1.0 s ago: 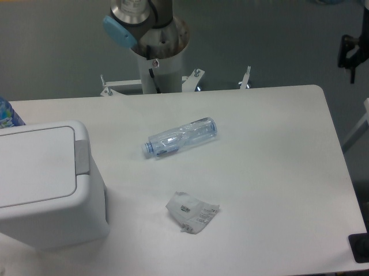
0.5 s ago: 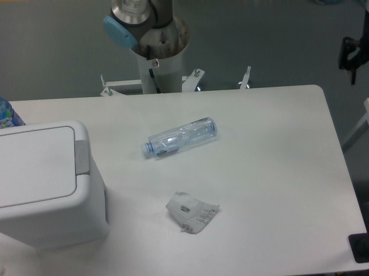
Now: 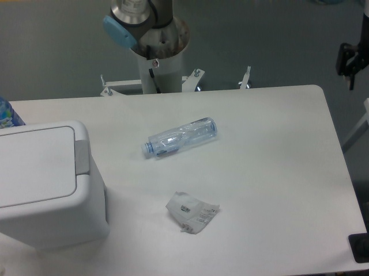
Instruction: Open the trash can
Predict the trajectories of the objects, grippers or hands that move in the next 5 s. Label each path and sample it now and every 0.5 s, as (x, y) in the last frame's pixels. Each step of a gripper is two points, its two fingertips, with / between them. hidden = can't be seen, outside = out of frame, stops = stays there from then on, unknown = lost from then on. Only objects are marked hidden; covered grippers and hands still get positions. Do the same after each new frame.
gripper: outside/(350, 86) outside/(347, 92) (335, 120)/(296, 133) (272, 144)/(234, 154) (232, 153)/(193, 164) (190, 160)/(148, 169) (140, 163)/(93, 167) (134, 162)/(88, 166) stops

